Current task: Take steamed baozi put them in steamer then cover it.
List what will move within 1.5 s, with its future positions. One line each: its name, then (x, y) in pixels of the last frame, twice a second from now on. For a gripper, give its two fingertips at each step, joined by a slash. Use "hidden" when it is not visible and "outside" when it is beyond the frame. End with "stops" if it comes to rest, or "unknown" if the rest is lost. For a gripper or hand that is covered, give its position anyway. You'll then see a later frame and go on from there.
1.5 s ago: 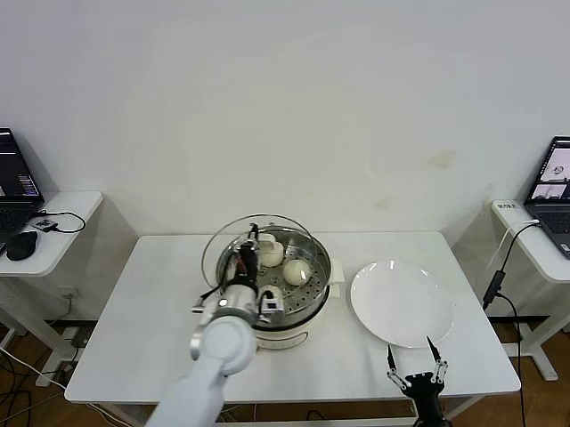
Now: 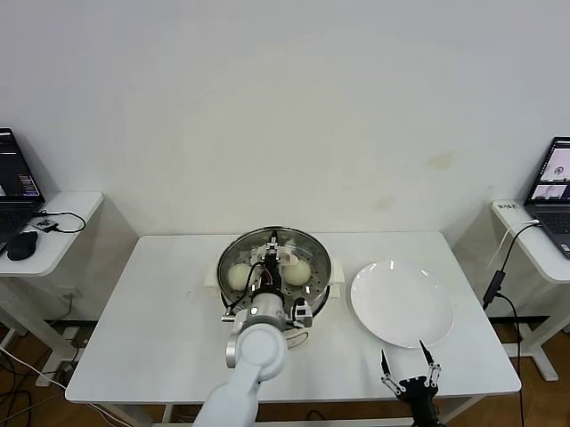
robot's left gripper: (277, 233)/(278, 241) (275, 230)/(279, 253) (249, 243)/(263, 269) (160, 289)/(201, 303)

